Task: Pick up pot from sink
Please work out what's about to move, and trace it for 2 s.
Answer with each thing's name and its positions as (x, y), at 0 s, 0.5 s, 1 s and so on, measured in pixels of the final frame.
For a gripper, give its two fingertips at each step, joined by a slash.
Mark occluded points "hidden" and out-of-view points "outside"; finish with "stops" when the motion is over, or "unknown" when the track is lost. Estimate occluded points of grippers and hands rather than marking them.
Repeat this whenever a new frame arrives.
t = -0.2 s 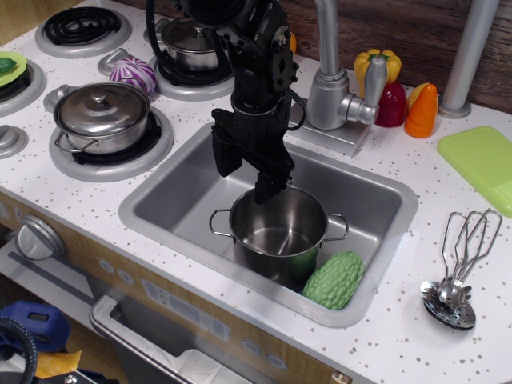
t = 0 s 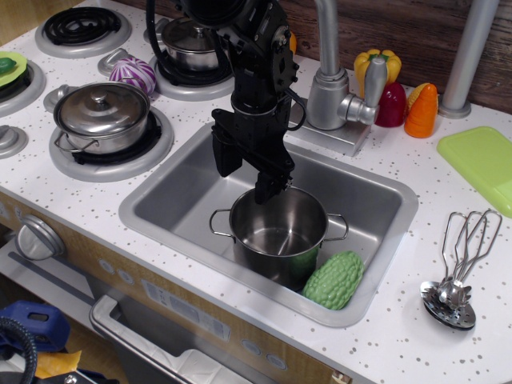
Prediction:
open steel pot: (278, 237) (277, 236) (276, 226) (271, 199) (262, 181)
black gripper: (225, 174)/(262, 201) (231, 198)/(256, 216) (233, 204)/(247, 214) (226, 181)/(233, 185) (216, 161)/(222, 166)

